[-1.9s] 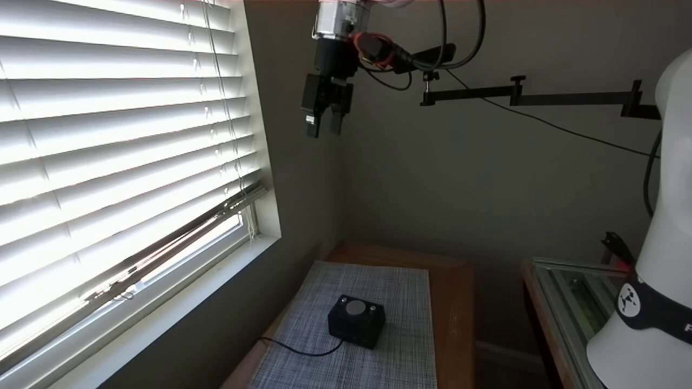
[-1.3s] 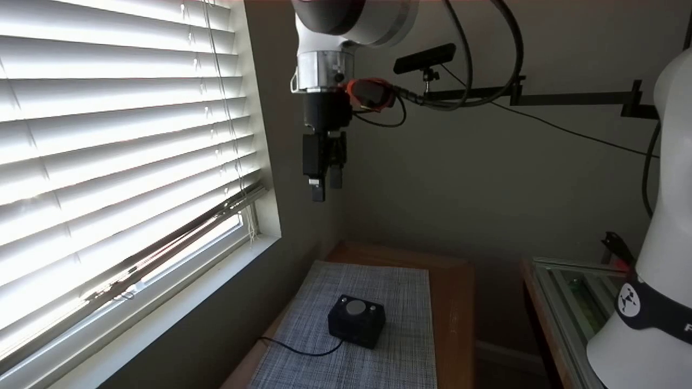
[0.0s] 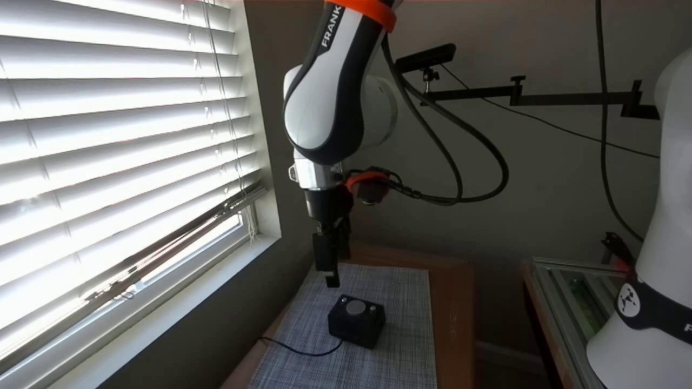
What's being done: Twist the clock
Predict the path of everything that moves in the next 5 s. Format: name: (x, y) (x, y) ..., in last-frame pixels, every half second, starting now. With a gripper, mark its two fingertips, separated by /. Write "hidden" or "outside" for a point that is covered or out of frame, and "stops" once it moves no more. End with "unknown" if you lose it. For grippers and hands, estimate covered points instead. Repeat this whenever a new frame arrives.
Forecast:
gripper: (345, 258)/(334, 283) (348, 274)/(335, 303) (360, 283)/(344, 312) (368, 287)/(352, 315) (367, 288)/(351, 316) (367, 292)/(352, 320) (366, 295)/(350, 324) (364, 297)/(348, 325) (364, 297)/(348, 325) (361, 301)/(348, 324) (358, 305)/(341, 326)

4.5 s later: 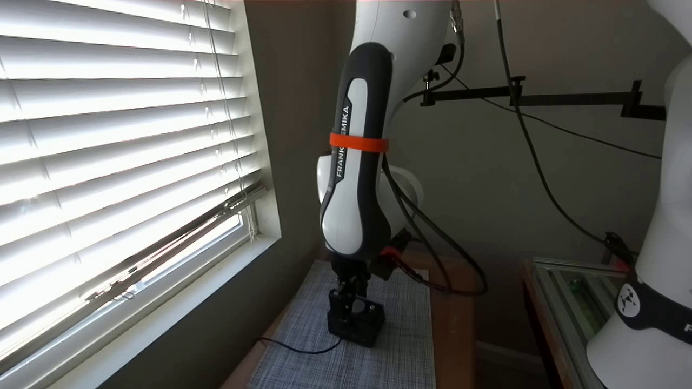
black alarm clock: (356, 320) (351, 322) (347, 317) (348, 318) (349, 317) (347, 311) (348, 306) (351, 308) (351, 310) (348, 311) (345, 313)
gripper: (361, 301)/(348, 324) (358, 304)/(342, 325) (356, 299)/(335, 317) (357, 300)/(336, 318) (358, 299)/(335, 317) (357, 294)/(328, 307) (362, 294)/(330, 302) (366, 297)/(333, 302) (370, 303)/(336, 305) (365, 304)/(332, 304) (361, 307)/(329, 305)

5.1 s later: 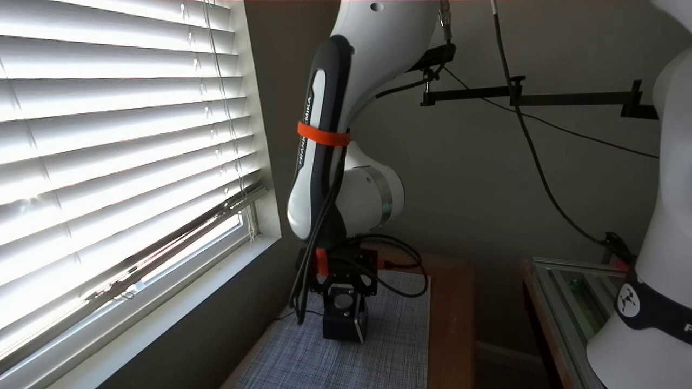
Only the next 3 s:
gripper: (361, 307)/(329, 305) (361, 310)/(329, 307) (360, 311)/(329, 306) (362, 310)/(327, 305) (361, 308)/(323, 302) (358, 292)/(318, 287) (351, 271)/(310, 276)

